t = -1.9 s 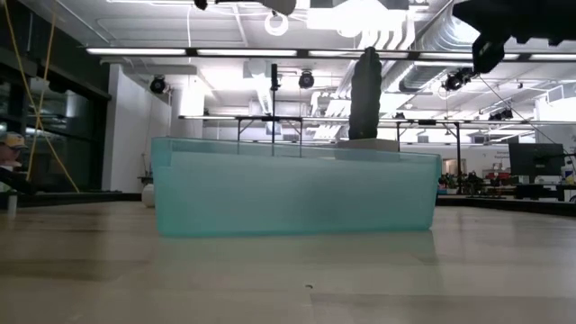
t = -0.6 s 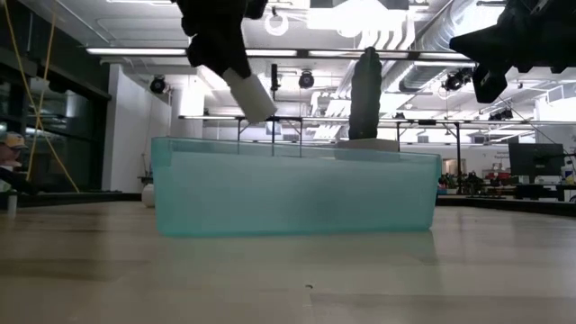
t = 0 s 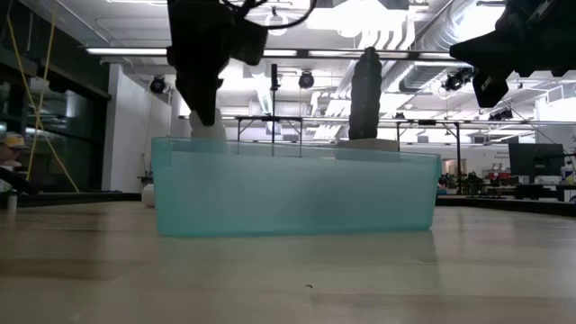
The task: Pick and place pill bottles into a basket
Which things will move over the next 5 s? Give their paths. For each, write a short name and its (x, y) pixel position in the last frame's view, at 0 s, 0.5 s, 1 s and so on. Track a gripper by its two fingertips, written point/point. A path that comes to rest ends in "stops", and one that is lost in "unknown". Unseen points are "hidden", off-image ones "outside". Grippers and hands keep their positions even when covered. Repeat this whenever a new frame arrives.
white pill bottle: (208, 133) (211, 148) (212, 157) hidden hidden hidden hidden hidden hidden hidden hidden
robot's left gripper: (208, 133)/(210, 126) (211, 148)/(212, 142) (214, 150)/(215, 144) (208, 170)/(209, 166) (198, 169)/(197, 166) (196, 170)/(195, 164) (207, 141)/(206, 134) (301, 112)/(315, 102) (310, 110)/(323, 103) (310, 121)/(329, 115) (311, 157)/(329, 156)
robot's right gripper: (449, 52)/(449, 52) (449, 53)/(449, 54) (449, 55)/(449, 55) (448, 59)/(448, 59) (448, 61)/(448, 61) (448, 61)/(448, 61) (448, 61)/(448, 61) (448, 61)/(448, 61) (447, 61)/(447, 61) (445, 64)/(445, 65) (444, 67)/(444, 69)

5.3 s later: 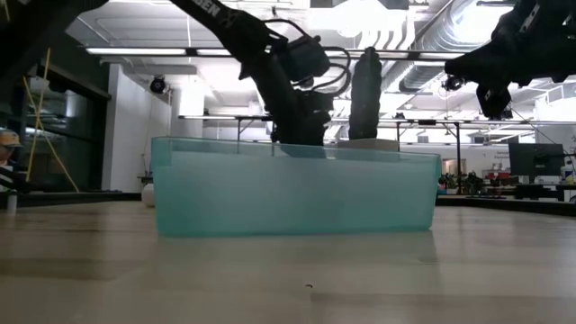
white pill bottle: hidden hidden hidden hidden hidden hidden (359, 95) (330, 96) (304, 100) hidden hidden
robot's left gripper: (312, 169)/(328, 170) (306, 178)/(322, 181) (308, 191)/(322, 193) (311, 190)/(323, 192) (310, 190)/(321, 192) (343, 138)/(354, 135) (359, 102)/(371, 95) (331, 104)/(343, 97) (302, 92)/(313, 84) (294, 65)/(309, 52) outside

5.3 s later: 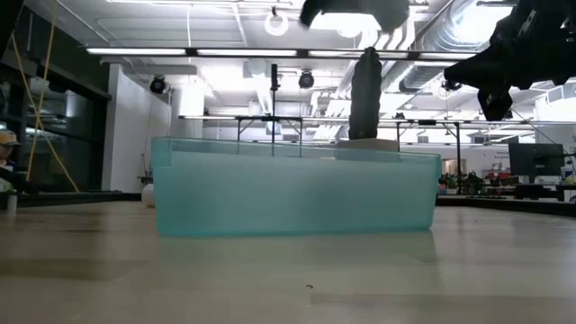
white pill bottle: hidden (262, 96) (242, 117) (227, 137) (224, 149) (220, 160) hidden hidden hidden hidden hidden
robot's left gripper: (380, 13)/outside (305, 89)/(314, 67) (243, 133)/(250, 120) (227, 159)/(233, 153) (230, 165)/(232, 160) (231, 169)/(229, 166) (229, 171)/(226, 166) (231, 156)/(229, 148) (152, 126)/(140, 108) (8, 96)/outside outside
robot's right gripper: (444, 75)/(443, 76) (441, 79)/(440, 80) (440, 81)/(440, 82) (440, 82)/(440, 83) (441, 83)/(440, 85) (441, 84)/(441, 85) (441, 84)/(441, 85) (441, 84)/(441, 85) (441, 86)/(441, 87) stops

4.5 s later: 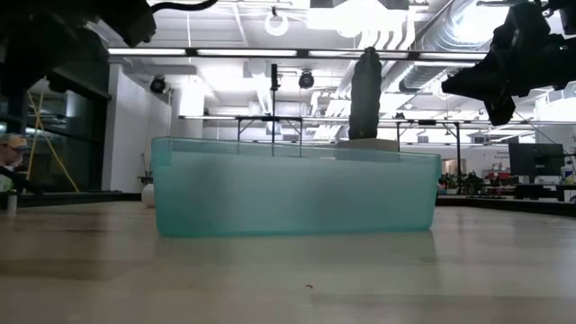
white pill bottle: hidden hidden hidden hidden hidden (88, 91) (170, 79) (256, 88) (262, 133) (260, 149) (258, 165)
robot's left gripper: (8, 96)/outside outside outside outside outside (17, 148)/outside (196, 83)/(195, 73) (262, 99)/(263, 89) (263, 151)/(259, 148) (252, 164)/(245, 163) (254, 165)/(243, 163)

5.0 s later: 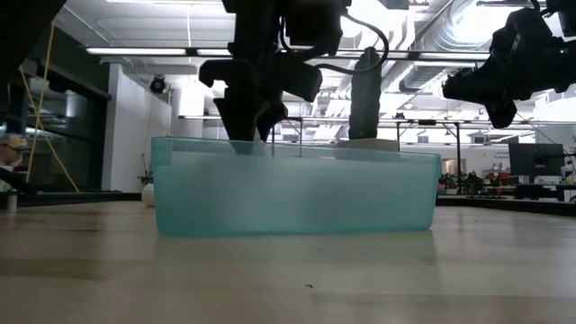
robot's left gripper: (254, 165)/(243, 163) (240, 181)/(227, 181) (242, 181)/(228, 181) (244, 181)/(226, 181) (259, 135)/(245, 134) (270, 89)/(272, 83) (264, 57)/(267, 45) (209, 132)/(206, 126) (189, 155)/(178, 155) (189, 178)/(170, 181) (181, 200)/(161, 202)

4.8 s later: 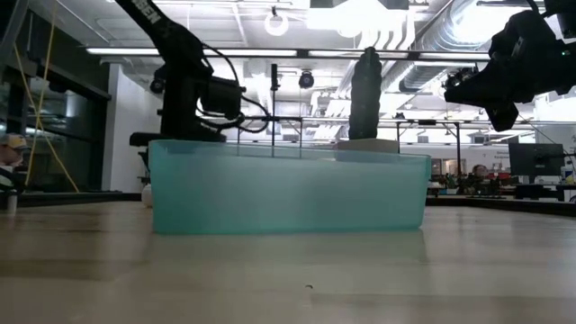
white pill bottle: (156, 195) (155, 195) hidden (236, 147) (268, 119) (321, 89) (342, 97) (329, 129) (315, 163) (311, 177) hidden
robot's left gripper: (184, 192)/(164, 195) (179, 206)/(161, 209) (177, 206)/(165, 208) (217, 175)/(215, 172) (279, 130)/(282, 119) (334, 92)/(346, 77) (359, 91)/(377, 74) (346, 123)/(362, 108) (322, 156)/(338, 147) (324, 156)/(338, 147) (326, 158)/(340, 147)
robot's right gripper: (444, 98)/(444, 99) (444, 98)/(444, 99) (444, 99)/(444, 100) (445, 100)/(445, 101) (445, 100)/(445, 101) (447, 104)/(447, 105) (447, 105)/(447, 106) stops

